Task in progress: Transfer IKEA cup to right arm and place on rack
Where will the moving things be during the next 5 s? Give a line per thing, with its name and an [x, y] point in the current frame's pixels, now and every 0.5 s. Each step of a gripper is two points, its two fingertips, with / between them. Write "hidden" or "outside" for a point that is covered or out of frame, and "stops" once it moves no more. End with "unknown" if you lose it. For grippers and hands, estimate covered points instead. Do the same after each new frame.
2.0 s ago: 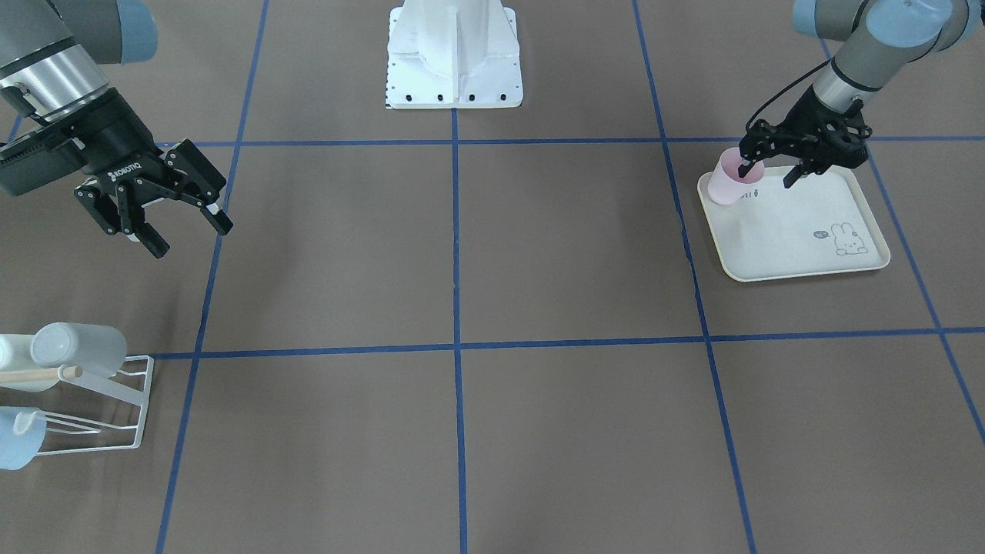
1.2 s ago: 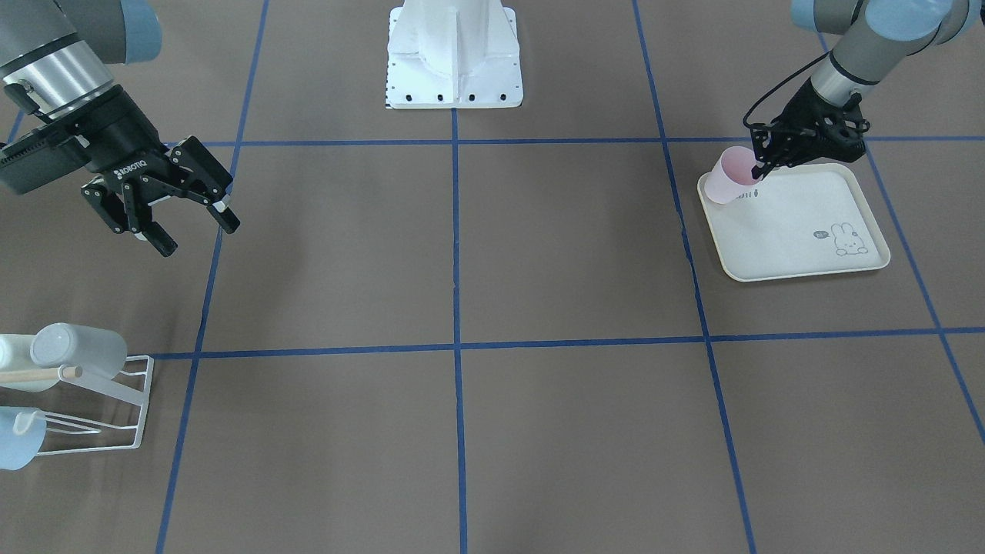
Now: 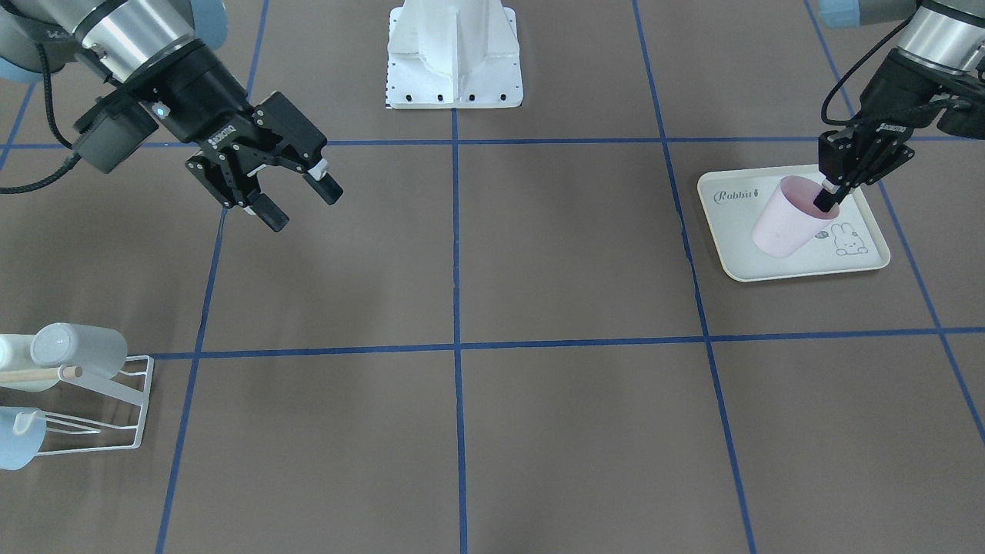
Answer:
pale pink cup: [793, 217] [758, 228] [723, 238] [685, 228] [643, 207] [591, 189] [539, 172] [513, 160] [502, 152] [496, 145] [491, 138]
robot's left gripper: [822, 209]/[821, 209] [778, 218]/[778, 218] [727, 235]/[727, 235] [676, 225]/[677, 225] [632, 202]/[633, 202] [576, 183]/[577, 182] [531, 168]/[532, 168] [511, 160]/[512, 160] [486, 144]/[487, 144] stops
robot's right gripper: [338, 200]/[288, 225] [413, 177]/[372, 211] [450, 146]/[420, 189] [479, 114]/[455, 167] [485, 129]/[465, 180] [486, 147]/[465, 194] [489, 147]/[468, 194] [494, 144]/[473, 191] [495, 144]/[474, 191] [496, 145]/[475, 191] [500, 149]/[482, 188]

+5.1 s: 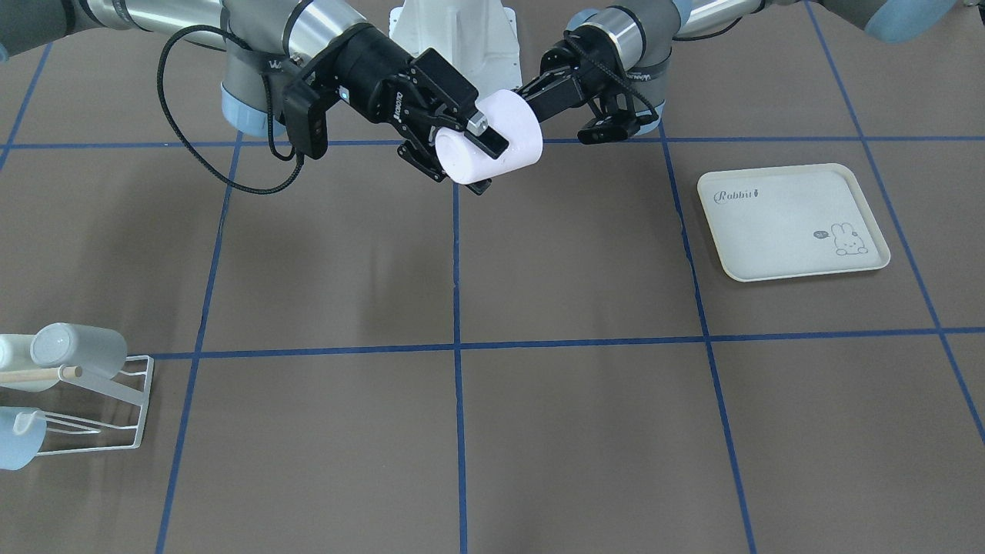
pale pink cup: [489, 137] [450, 166] [410, 195] [318, 284] [204, 365] [115, 416] [73, 425] [31, 435] [8, 438] [12, 433] [16, 429]
robot's left gripper: [480, 140]/[484, 139] [475, 135]/[508, 125] [482, 138]/[520, 121] [524, 160]/[550, 133] [596, 180]/[598, 154] [665, 186]/[650, 164] [715, 184]/[687, 167] stops
robot's right gripper: [501, 151]/[483, 187] [498, 156]/[482, 189] [450, 190]/[436, 225] [336, 309]/[315, 332] [229, 395]/[194, 407] [106, 456]/[50, 457] outside outside outside outside [2, 459]/outside

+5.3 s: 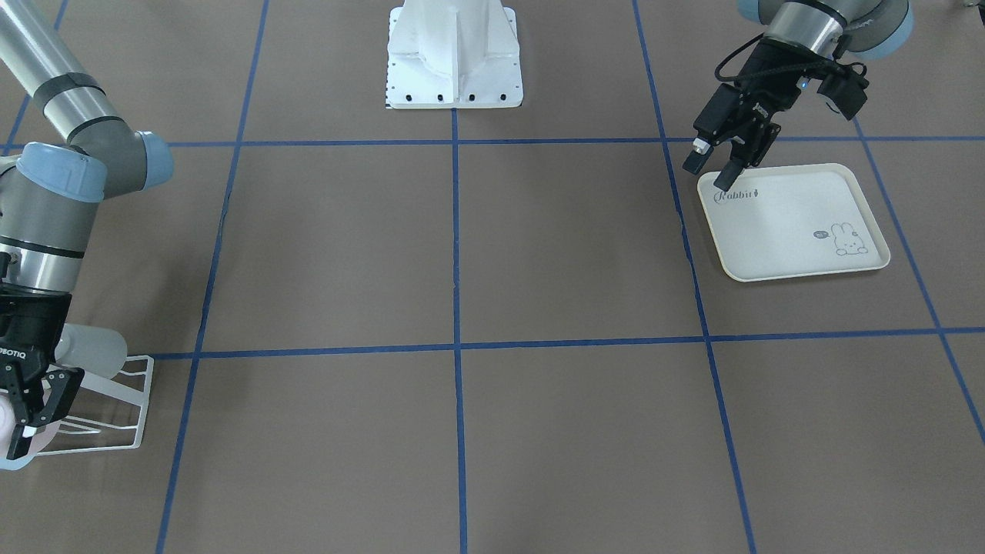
pale pink cup: [18, 426] [42, 431] [53, 432] stops
robot's left gripper: [718, 190]/[689, 174] [717, 189]/[688, 172] [715, 187]/[686, 169] [743, 187]/[709, 168] [849, 196]/[797, 177] [975, 200]/[900, 181] outside outside outside outside outside
robot's right gripper: [13, 455]/outside [38, 447]/outside [69, 434]/outside outside outside outside outside outside outside outside outside

